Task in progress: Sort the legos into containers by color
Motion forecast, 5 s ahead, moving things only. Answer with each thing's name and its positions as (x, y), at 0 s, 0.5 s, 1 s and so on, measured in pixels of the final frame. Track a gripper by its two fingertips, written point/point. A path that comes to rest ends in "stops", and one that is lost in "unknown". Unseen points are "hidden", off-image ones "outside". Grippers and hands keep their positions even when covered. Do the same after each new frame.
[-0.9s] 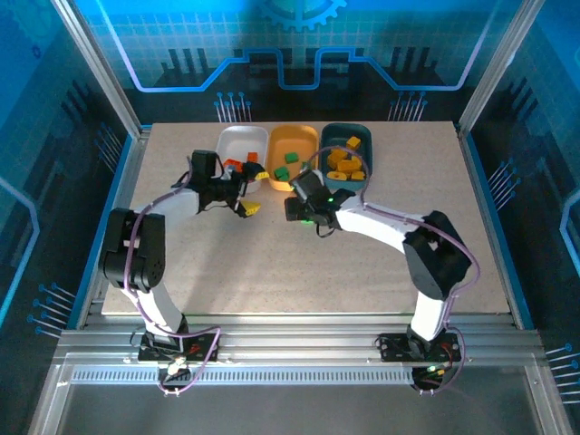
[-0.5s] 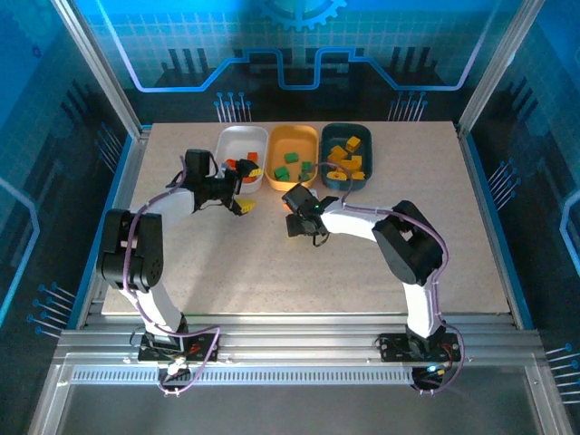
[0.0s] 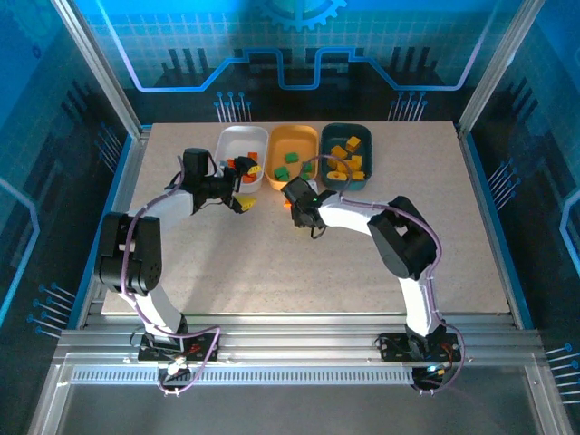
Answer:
small orange lego brick: hidden (314, 198) (314, 198) hidden hidden hidden hidden hidden (248, 176) stops
robot's left gripper: (255, 198)/(261, 170) (259, 200)/(265, 172) (265, 202)/(272, 175) (268, 203)/(275, 176) (268, 203)/(275, 176) (268, 203)/(275, 176) (249, 195)/(254, 167) (218, 193)/(217, 164) (221, 190)/(220, 161) (249, 197)/(252, 169) (249, 198)/(253, 170)
robot's right gripper: (303, 216)/(312, 215) (303, 171)/(313, 170) (297, 169)/(319, 167) (304, 195)/(322, 192) (309, 197)/(321, 195) (315, 202)/(325, 200) (294, 188)/(305, 186) (245, 160)/(254, 158) (250, 175)/(269, 169) (282, 198)/(306, 193) (283, 210)/(304, 204)

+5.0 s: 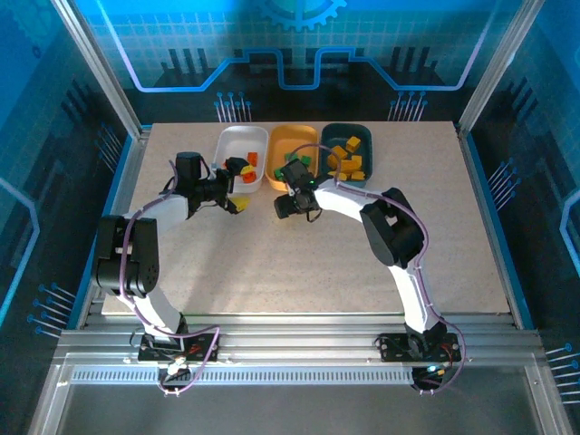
robot's left gripper: (249, 198)/(253, 170) (249, 198)/(253, 169) (249, 197)/(253, 169) (248, 196)/(251, 168) (230, 189)/(231, 160) (230, 189)/(231, 160) (222, 166)/(226, 139) (201, 185)/(230, 176) (195, 193)/(227, 195) (185, 198)/(217, 200) (185, 196)/(215, 196)
robot's right gripper: (282, 211)/(304, 204) (271, 220)/(292, 212) (275, 215)/(294, 203) (282, 214)/(289, 210) (257, 172)/(265, 169) (246, 174)/(264, 166) (273, 198)/(304, 178) (335, 193)/(369, 180) (375, 210)/(407, 204) (379, 207)/(410, 204) (376, 204)/(407, 201)

